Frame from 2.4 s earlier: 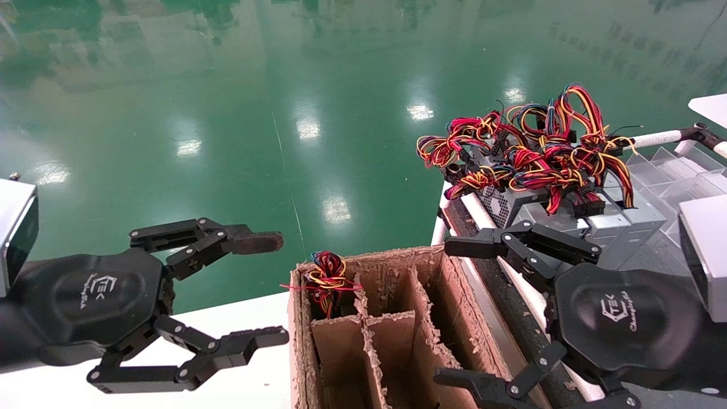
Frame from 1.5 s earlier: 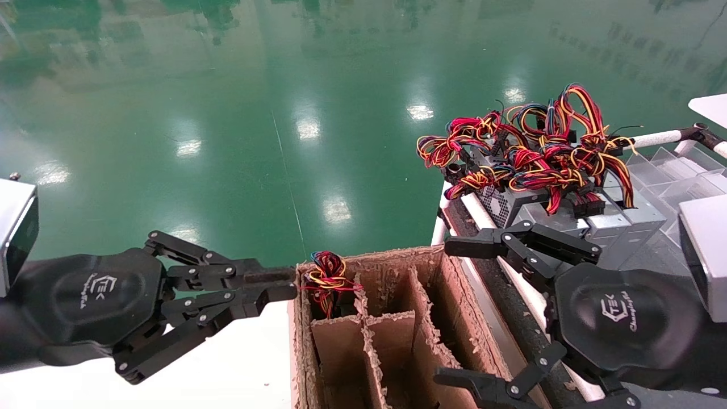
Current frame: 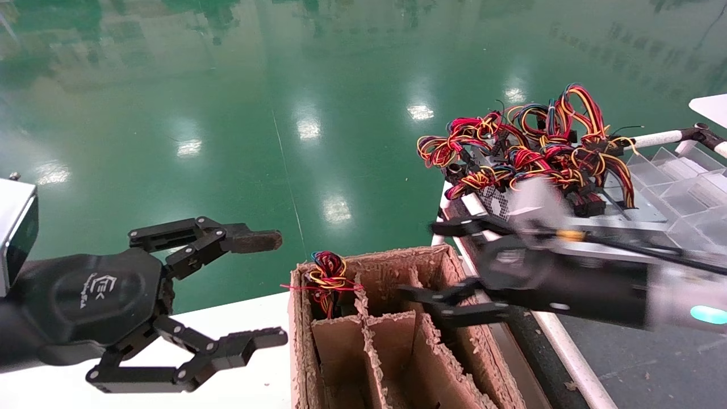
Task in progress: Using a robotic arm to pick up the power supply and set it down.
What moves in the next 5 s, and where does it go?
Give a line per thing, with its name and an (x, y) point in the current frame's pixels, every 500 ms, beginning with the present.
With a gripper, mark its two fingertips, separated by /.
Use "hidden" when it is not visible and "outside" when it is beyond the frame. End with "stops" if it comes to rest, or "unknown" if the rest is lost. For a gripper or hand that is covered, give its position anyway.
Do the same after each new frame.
grey power supply with coloured cables: (333, 304) (333, 304) (333, 304) (329, 306) (327, 306) (339, 287) (375, 235) (464, 215) (572, 254) (650, 258) (621, 254)
robot's left gripper: (288, 324)/(287, 247) (276, 346)/(277, 234) (272, 351)/(274, 231) stops
robot's right gripper: (392, 298)/(413, 247) (323, 286)/(349, 246) (316, 290)/(338, 255) (314, 288)/(327, 268) (316, 280)/(320, 274) (327, 255)/(329, 251) (392, 164)/(395, 160) (498, 126)/(500, 122) (649, 143)/(651, 139) (712, 184)/(715, 180) (636, 202)/(639, 198)

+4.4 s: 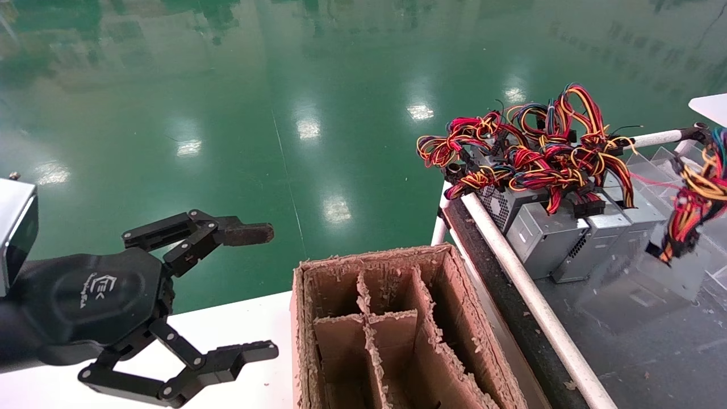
grey power supply with coloured cables: (655, 259) (627, 255) (598, 251) (569, 247) stops
robot's right gripper: (717, 171)/(720, 167) (649, 206)/(651, 203) (607, 179)/(610, 175) (591, 174)/(594, 170) (598, 162)/(606, 152) (613, 124)/(636, 102) (562, 168)/(587, 128) (513, 224)/(532, 167) (469, 297)/(481, 219) (437, 377)/(443, 272) (436, 380)/(442, 274)

